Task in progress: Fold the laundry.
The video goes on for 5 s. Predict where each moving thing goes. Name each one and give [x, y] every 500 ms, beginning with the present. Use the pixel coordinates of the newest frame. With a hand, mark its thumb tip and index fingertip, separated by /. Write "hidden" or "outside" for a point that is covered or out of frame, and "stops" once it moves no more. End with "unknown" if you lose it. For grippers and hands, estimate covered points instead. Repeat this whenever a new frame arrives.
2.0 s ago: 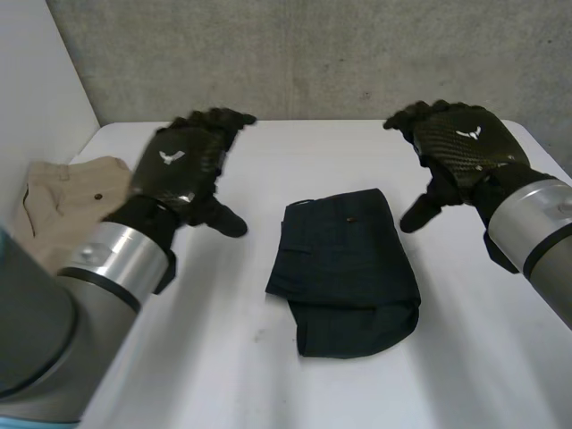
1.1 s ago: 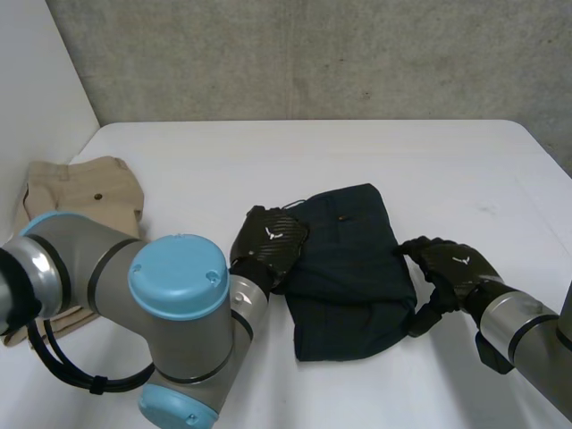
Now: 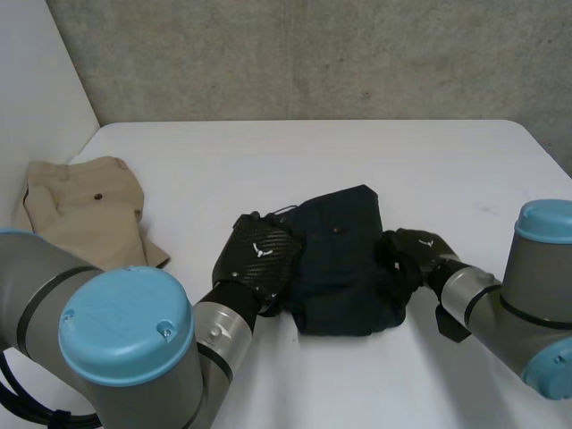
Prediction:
dark navy shorts: [333, 265] [366, 228] [369, 223] [373, 218] [408, 198] [506, 181] [531, 186] stops
khaki shorts: [79, 245] [79, 245] [79, 245] [79, 245] [79, 245] [79, 245] [79, 245] [79, 245] [79, 245] [116, 240] [299, 301]
left robot hand: [273, 312]/[290, 225] [265, 296]/[286, 221] [266, 294]/[286, 217] [267, 292]/[285, 213] [267, 291]/[285, 210] [267, 292]/[285, 210] [266, 289]/[283, 203] [190, 242]/[198, 154] [95, 253]/[109, 177] [166, 211]/[181, 162] [307, 292]/[332, 198]
right robot hand: [390, 290]/[379, 250] [450, 189]/[442, 165] [444, 192]/[433, 169] [437, 196]/[423, 174] [466, 186]/[452, 164] outside outside outside [364, 240]/[328, 154] [382, 252]/[346, 170] [417, 226]/[392, 143]

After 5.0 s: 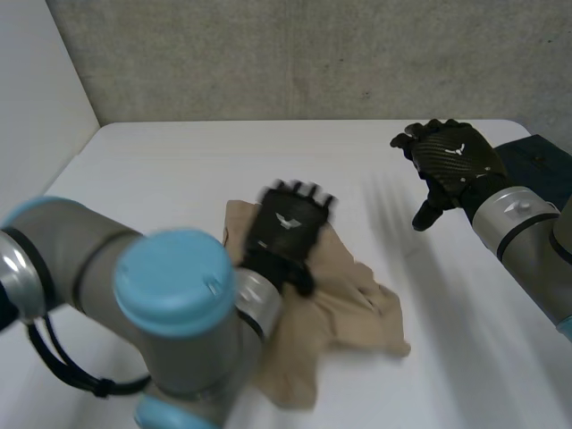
khaki shorts: [299, 301] [312, 324] [312, 324] [314, 320] [320, 302] [319, 304] [305, 303] [301, 296] [287, 251] [286, 246] [293, 265]
left robot hand: [307, 292]/[332, 198] [233, 281]/[253, 204] [192, 287]/[189, 207] [177, 293]/[167, 210] [207, 306]/[202, 224] [262, 347]/[256, 278] [242, 309]/[238, 258] [241, 295]/[239, 243] [231, 240]/[234, 186] [221, 241]/[229, 182] [213, 275]/[225, 208]
right robot hand: [417, 226]/[392, 143] [378, 275]/[339, 199] [297, 270]/[242, 213] [260, 239]/[216, 203] [327, 194]/[295, 160] [376, 233]/[334, 193] [358, 226]/[299, 175] [327, 221]/[292, 193] [389, 224]/[356, 187] [417, 240]/[383, 197] [426, 265]/[390, 216]

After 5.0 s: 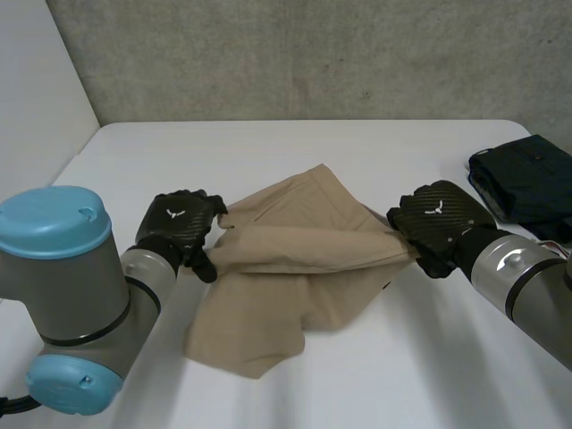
khaki shorts: [293, 266] [291, 275] [296, 259] [319, 231] [328, 155] [309, 90] [310, 244] [316, 281] [323, 262] [329, 245] [335, 245]
left robot hand: [212, 278]/[224, 210] [212, 275]/[224, 193] [194, 256]/[204, 198] [182, 183]/[191, 138] [173, 164]/[182, 116] outside [152, 369]/[173, 328] [174, 334]/[192, 285] [207, 283]/[220, 221] [237, 237]/[245, 164] [231, 254]/[242, 174]
right robot hand: [426, 267]/[391, 217] [427, 272]/[392, 221] [438, 237]/[404, 185] [451, 174]/[416, 121] [454, 146]/[420, 94] outside [474, 375]/[420, 333] [462, 340]/[416, 289] [445, 288]/[411, 224] [431, 241]/[408, 167] [444, 259]/[430, 206]

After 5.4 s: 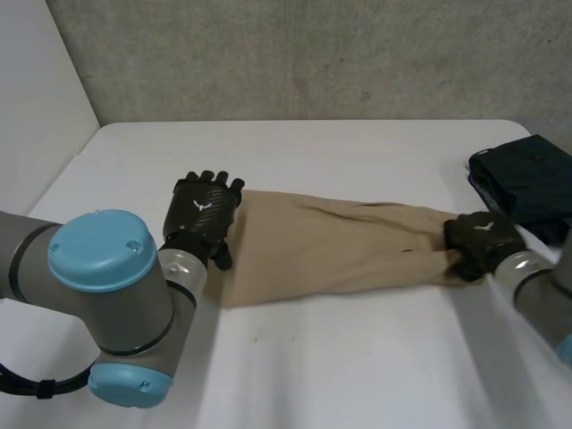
khaki shorts: [340, 246] [356, 261] [324, 273] [324, 273] [324, 273] [324, 273] [323, 271] [322, 270] [321, 265] [320, 261] [397, 199]
left robot hand: [227, 266]/[240, 182] [223, 257]/[237, 169] [243, 215]/[249, 123] [283, 299]/[287, 222] [284, 262]/[298, 175] [298, 258]/[334, 160] [299, 260]/[340, 160] [296, 261]/[335, 160] [295, 261]/[334, 160] [295, 260]/[333, 159] [292, 256]/[328, 154]
right robot hand: [454, 273]/[447, 234] [411, 228]/[374, 181] [337, 260]/[297, 183] [354, 295]/[326, 229] [386, 264]/[362, 188] [379, 314]/[343, 233] [367, 326]/[330, 249] [357, 322]/[323, 251] [356, 315]/[324, 251] [355, 309]/[324, 250] [429, 219]/[402, 171]

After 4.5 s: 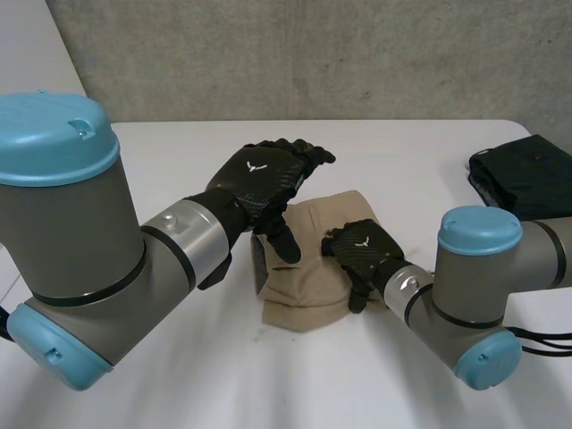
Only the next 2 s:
khaki shorts: [320, 261] [397, 199] [474, 137] [526, 151] [538, 164]
left robot hand: [295, 260]/[333, 159] [292, 256]/[328, 154] [288, 251]/[324, 149] [286, 249]/[320, 148] [286, 251]/[319, 151]
right robot hand: [355, 309]/[324, 250] [429, 219]/[402, 171] [503, 130]/[479, 92] [561, 160]/[551, 125] [570, 177]/[566, 147]

